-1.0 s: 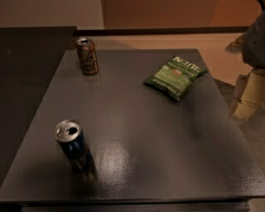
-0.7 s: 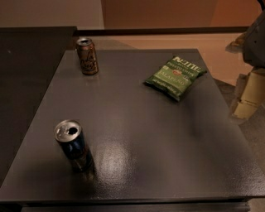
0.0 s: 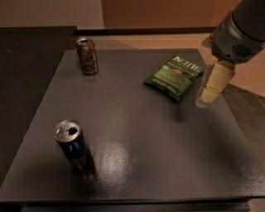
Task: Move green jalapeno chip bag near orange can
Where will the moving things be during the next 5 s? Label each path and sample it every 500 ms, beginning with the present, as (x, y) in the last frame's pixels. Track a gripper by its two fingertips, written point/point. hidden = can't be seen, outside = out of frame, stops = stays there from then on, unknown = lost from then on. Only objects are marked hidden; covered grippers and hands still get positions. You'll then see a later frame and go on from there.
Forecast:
green jalapeno chip bag: (175, 77) (175, 77) (175, 77) (175, 77) (175, 77) (175, 75) (174, 71) (168, 67) (154, 63) (137, 60) (125, 60)
robot gripper: (201, 104)/(203, 44) (187, 96)/(194, 43) (181, 90)/(190, 43) (180, 90)/(190, 48) (178, 90)/(189, 53) (177, 87)/(184, 65) (175, 80)/(179, 71) (170, 73)/(173, 69) (156, 69)/(159, 65) (140, 65)/(143, 62) (129, 65)/(130, 62)

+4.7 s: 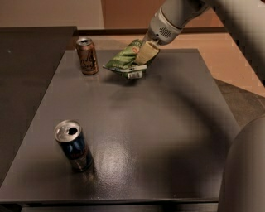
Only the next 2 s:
green jalapeno chip bag: (132, 59) (121, 60) (112, 61) (106, 63) (105, 68)
robot gripper: (136, 65)/(138, 61) (125, 66)/(127, 62) (117, 67)/(118, 63) (112, 69)/(114, 59) (114, 75)/(115, 46)

